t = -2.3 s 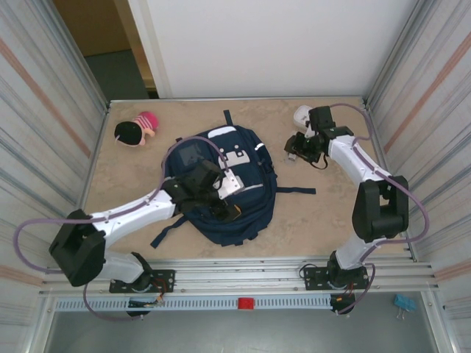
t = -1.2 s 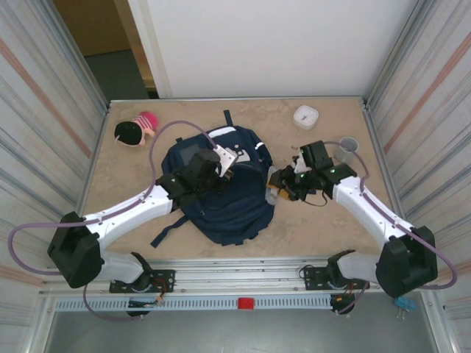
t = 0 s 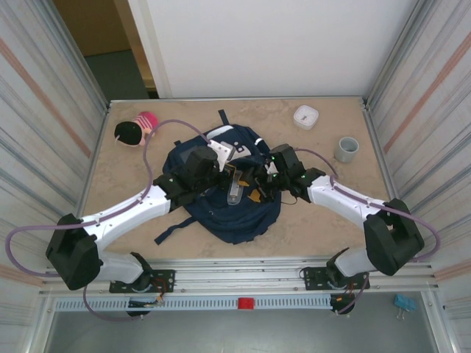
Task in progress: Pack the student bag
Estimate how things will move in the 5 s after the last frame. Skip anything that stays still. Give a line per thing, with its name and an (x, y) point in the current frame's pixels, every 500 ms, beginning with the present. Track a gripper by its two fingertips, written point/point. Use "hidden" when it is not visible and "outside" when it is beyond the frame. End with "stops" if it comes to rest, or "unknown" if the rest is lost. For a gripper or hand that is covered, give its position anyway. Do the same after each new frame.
clear plastic case: (235, 188) (224, 181) (223, 180) hidden hidden hidden hidden hidden hidden hidden hidden
robot's left gripper: (233, 164)/(234, 165) (232, 164)/(233, 165) (228, 164)/(230, 165) (241, 189)/(249, 198) (218, 169)/(235, 185) (194, 188)/(204, 208) (197, 199)/(200, 211) (203, 207)/(203, 208) (210, 212)/(210, 212) (225, 211)/(225, 211) (225, 211)/(225, 212)
robot's right gripper: (239, 183)/(248, 194) (227, 185)/(232, 189) (238, 177)/(246, 183) (259, 173)/(271, 176) (248, 190)/(257, 176) (240, 206)/(240, 189) (240, 203)/(240, 187) (244, 204)/(243, 189) (237, 190)/(238, 189) (243, 187)/(248, 175) (252, 185)/(261, 191)

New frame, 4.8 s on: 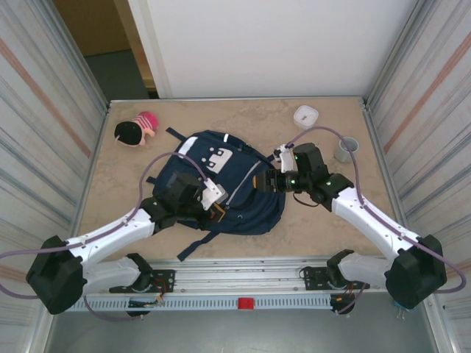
navy blue backpack: (220, 184) (220, 184) (220, 183) (220, 182) (222, 181) (226, 181) stops
robot's left gripper: (225, 210)/(225, 210) (226, 212)/(226, 212) (228, 211)/(228, 211) (236, 215)/(237, 216) (222, 187)/(231, 206) (230, 196)/(231, 202) (234, 198)/(234, 199) (237, 196)/(237, 197) (236, 194)/(236, 195) (228, 195)/(228, 196) (189, 185)/(206, 189)
robot's right gripper: (254, 181)/(265, 180) (250, 184)/(259, 195) (245, 194)/(245, 194) (241, 193)/(241, 194) (247, 187)/(248, 187) (247, 185)/(250, 186) (253, 202)/(264, 199) (245, 206)/(258, 200) (253, 194)/(254, 194) (264, 193)/(264, 193) (262, 200)/(262, 200)

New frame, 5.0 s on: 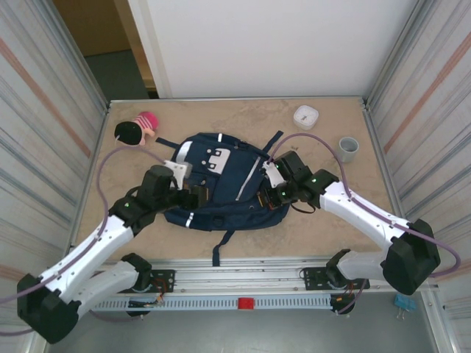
navy blue backpack: (227, 183) (224, 186) (236, 185) (237, 185) (236, 185) (236, 184) (234, 184) (233, 184) (229, 184) (225, 183) (224, 183)
robot's left gripper: (189, 185)/(207, 189) (181, 209)/(196, 204) (188, 185)/(206, 180) (194, 186)/(207, 184) (216, 193)/(225, 189) (215, 193)/(223, 189) (209, 191)/(217, 187) (216, 195)/(222, 192) (206, 189)/(207, 189) (196, 192)/(206, 187) (207, 183)/(216, 200)
robot's right gripper: (262, 200)/(262, 200) (250, 215)/(250, 215) (242, 215)/(243, 214) (241, 213)/(241, 213) (238, 214)/(239, 213) (235, 215)/(236, 214) (231, 212)/(231, 212) (229, 213)/(229, 213) (242, 205)/(242, 204) (243, 207)/(246, 206) (249, 196)/(258, 196)

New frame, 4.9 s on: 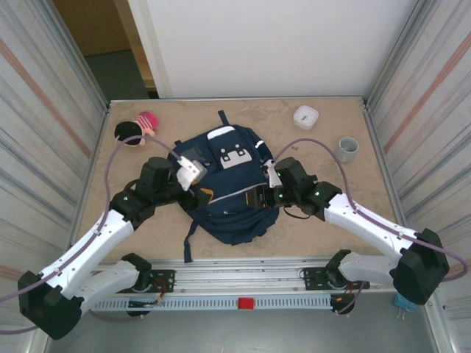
robot's left gripper: (201, 177)/(213, 190) (217, 194)/(221, 210) (219, 195)/(219, 196) (217, 193)/(217, 193) (219, 194)/(219, 195) (214, 185)/(221, 197) (215, 181)/(221, 194) (217, 184)/(223, 196) (225, 196)/(226, 197) stops
robot's right gripper: (248, 198)/(258, 197) (247, 195)/(257, 195) (249, 189)/(258, 189) (249, 187)/(258, 191) (241, 178)/(246, 188) (239, 178)/(239, 179) (240, 177)/(240, 178) (242, 177)/(243, 177) (249, 182)/(250, 183) (253, 186)/(260, 191) (245, 198)/(255, 195)

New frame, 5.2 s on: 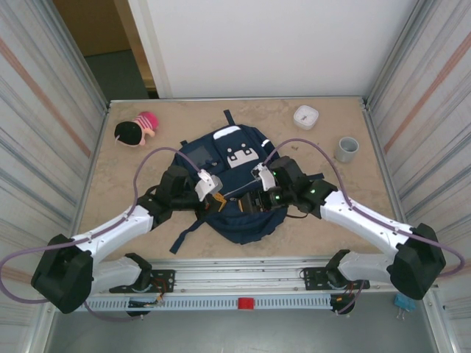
robot's right gripper: (240, 205)/(250, 202) (234, 204)/(244, 200) (242, 203)/(254, 199) (236, 205)/(244, 202) (234, 206)/(240, 203) (235, 201)/(237, 200) (240, 204)/(245, 201) (238, 206)/(246, 202) (235, 204)/(243, 202) (234, 204)/(236, 203) (255, 194)/(256, 194)

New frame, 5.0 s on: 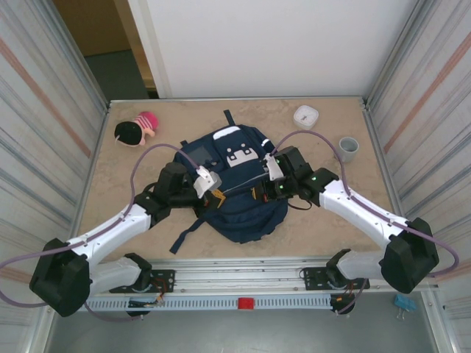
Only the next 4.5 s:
navy blue backpack: (232, 182) (231, 183) (229, 185) (225, 190) (222, 193) stops
robot's left gripper: (225, 195)/(226, 195) (224, 197)/(224, 198) (218, 195)/(218, 196) (206, 188)/(213, 202) (231, 194)/(232, 198) (223, 194)/(224, 194) (228, 190)/(232, 205) (239, 196)/(239, 197) (235, 193)/(235, 194) (233, 200)/(234, 201)
robot's right gripper: (255, 194)/(256, 194) (248, 202)/(252, 202) (261, 194)/(262, 194) (251, 206)/(251, 206) (243, 209)/(243, 209) (253, 200)/(253, 199) (250, 206)/(250, 206) (255, 202)/(256, 202) (258, 194)/(259, 193) (264, 193)/(274, 189)

